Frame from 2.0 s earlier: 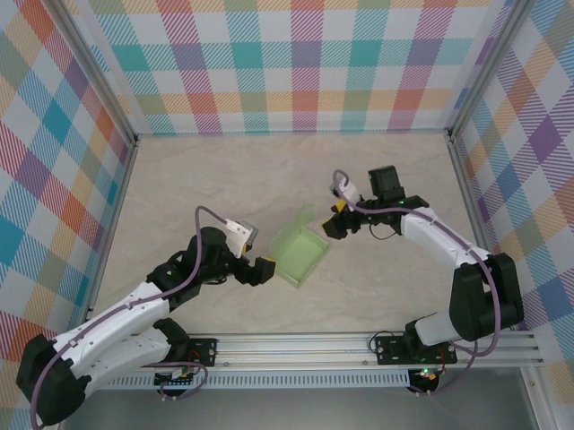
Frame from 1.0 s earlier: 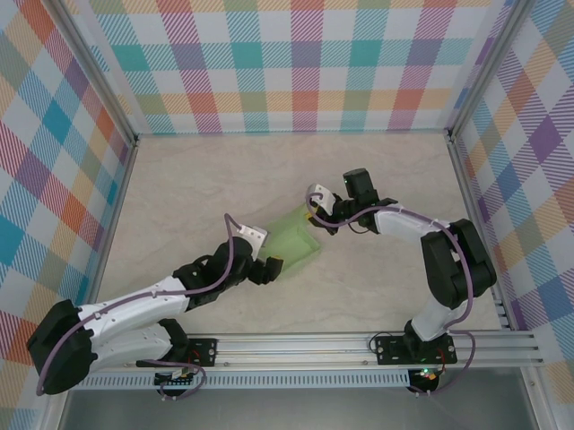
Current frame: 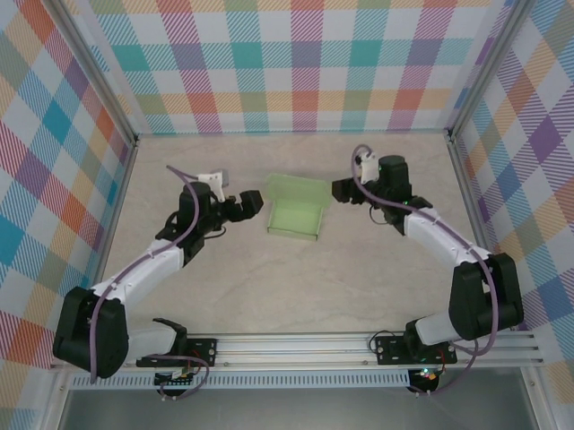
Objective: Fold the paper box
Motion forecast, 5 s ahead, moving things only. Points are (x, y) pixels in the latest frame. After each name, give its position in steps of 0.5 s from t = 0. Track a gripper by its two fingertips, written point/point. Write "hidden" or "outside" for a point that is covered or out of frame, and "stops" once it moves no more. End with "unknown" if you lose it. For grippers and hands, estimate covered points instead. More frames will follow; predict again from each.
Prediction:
robot's left gripper: (235, 199)/(260, 195) (256, 183)/(275, 172) (261, 191)/(278, 176) (270, 198)/(285, 182) (264, 197)/(280, 183) (254, 182)/(273, 189) (270, 187)/(283, 195) (270, 181)/(283, 192) (276, 183)/(283, 190) (280, 188)/(285, 191) (273, 196)/(279, 200)
robot's right gripper: (333, 184)/(351, 180) (339, 178)/(350, 194) (332, 179)/(339, 200) (326, 177)/(330, 198) (334, 183)/(339, 205) (344, 194)/(356, 205) (327, 205)/(340, 211) (326, 198)/(338, 201) (324, 203)/(334, 204) (322, 201)/(329, 203) (325, 200)/(330, 200)

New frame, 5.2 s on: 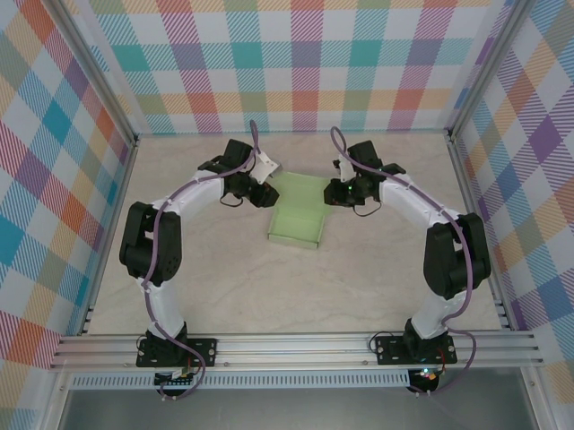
light green paper box: (299, 209) (301, 208) (303, 208) (305, 212) (304, 210) (303, 209) (306, 211) (313, 210) stops
robot's left gripper: (272, 195)/(278, 199) (279, 198)/(279, 198) (280, 196)/(280, 196) (281, 207)/(281, 207) (281, 196)/(281, 196) (282, 201)/(282, 201) (283, 205)/(283, 205) (290, 199)/(290, 199) stops
robot's right gripper: (325, 200)/(329, 200) (328, 199)/(330, 199) (326, 199)/(328, 199) (326, 202)/(328, 202) (325, 199)/(327, 199) (325, 199)/(327, 199) (325, 209)/(331, 209) (329, 203)/(345, 208) (361, 180)/(370, 194) (342, 184)/(346, 202) (329, 189)/(334, 206)

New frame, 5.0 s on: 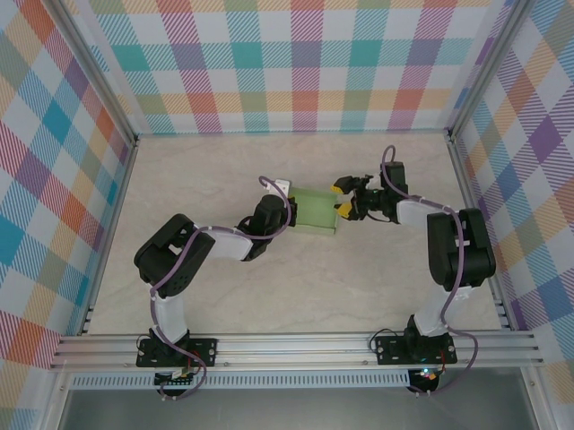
light green paper box: (314, 211) (313, 212) (311, 213) (312, 214) (313, 213) (312, 213) (311, 216) (312, 218) (312, 219) (310, 225) (305, 233)
robot's left gripper: (291, 198)/(291, 198) (291, 197)/(291, 197) (290, 198)/(292, 198) (292, 199)/(293, 199) (293, 198)/(297, 199) (288, 207)/(304, 210) (277, 213)/(304, 220) (255, 187)/(284, 188) (253, 214)/(281, 217) stops
robot's right gripper: (330, 189)/(334, 206) (332, 194)/(337, 205) (334, 200)/(340, 209) (332, 198)/(337, 211) (332, 205)/(336, 213) (333, 205)/(336, 212) (334, 206)/(338, 212) (335, 206)/(339, 212) (336, 206)/(342, 213) (335, 202)/(345, 207) (319, 224)/(342, 215)

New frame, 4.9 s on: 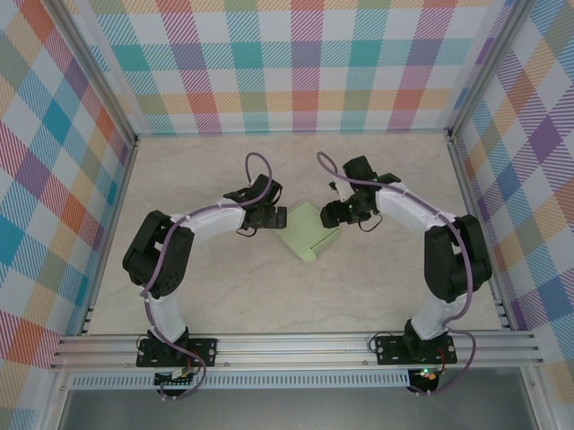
light green paper box: (308, 230) (295, 241) (292, 242) (292, 240) (292, 234) (290, 226) (289, 219) (287, 212) (288, 208) (289, 205) (290, 201)
robot's left gripper: (249, 218)/(278, 219) (250, 216)/(279, 217) (242, 207)/(272, 204) (227, 230)/(253, 219) (259, 233)/(273, 225) (278, 229)/(287, 225) (280, 225)/(288, 221) (271, 217)/(280, 213) (275, 207)/(284, 204) (280, 200)/(290, 196) (282, 190)/(288, 189)
robot's right gripper: (325, 222)/(344, 218) (315, 240)/(337, 228) (310, 240)/(335, 234) (299, 254)/(327, 245) (299, 245)/(325, 239) (295, 239)/(317, 238) (294, 226)/(310, 232) (282, 210)/(296, 220) (279, 203)/(291, 215) (286, 196)/(295, 212) (290, 191)/(296, 209)

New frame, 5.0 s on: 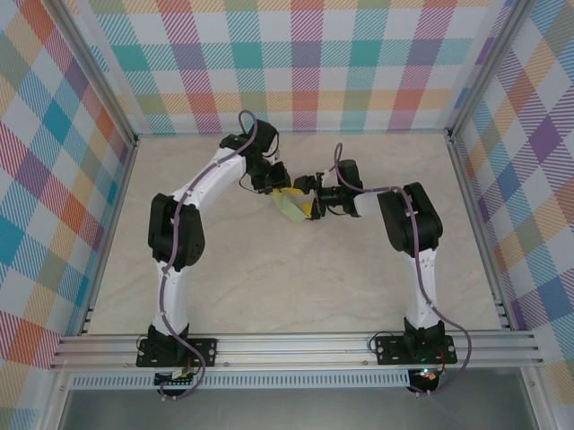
light green paper box: (291, 202) (289, 200) (283, 200) (267, 201) (271, 212) (273, 213) (277, 213) (285, 213) (292, 209) (298, 204) (300, 202)
robot's left gripper: (283, 191)/(288, 189) (280, 191)/(282, 190) (276, 192)/(276, 192) (265, 195)/(265, 195) (276, 209)/(276, 209) (282, 212)/(283, 212) (288, 209)/(289, 209) (297, 207)/(298, 206) (299, 197)/(300, 196) (297, 196)/(301, 194) (300, 181)/(309, 177)
robot's right gripper: (290, 191)/(296, 209) (300, 189)/(307, 208) (309, 194)/(318, 211) (317, 190)/(329, 206) (319, 188)/(331, 205) (319, 189)/(332, 206) (320, 191)/(334, 208) (321, 193)/(335, 210) (321, 195)/(337, 211) stops

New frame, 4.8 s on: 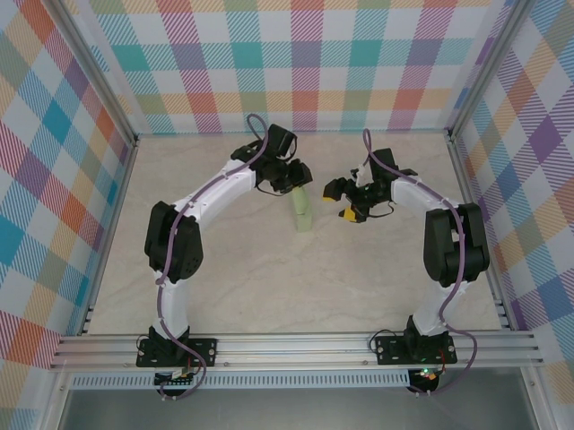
light green paper box: (300, 202) (300, 202) (300, 202) (300, 202) (303, 203) (301, 212) (298, 221) (296, 228) stops
robot's left gripper: (300, 184)/(308, 181) (274, 176)/(289, 171) (196, 188)/(221, 177) (194, 197)/(218, 187) (195, 197)/(219, 187) (205, 203)/(227, 194) (213, 209)/(232, 200) (223, 203)/(242, 196) (247, 209)/(265, 217) (261, 215)/(276, 226) (263, 215)/(275, 224)
robot's right gripper: (323, 199)/(340, 214) (321, 187)/(344, 194) (288, 188)/(316, 182) (289, 195)/(316, 187) (292, 200)/(306, 194) (291, 221)/(296, 210) (297, 231)/(296, 214) (299, 225)/(299, 202) (327, 192)/(345, 188) (323, 209)/(335, 209) (319, 214)/(330, 213)

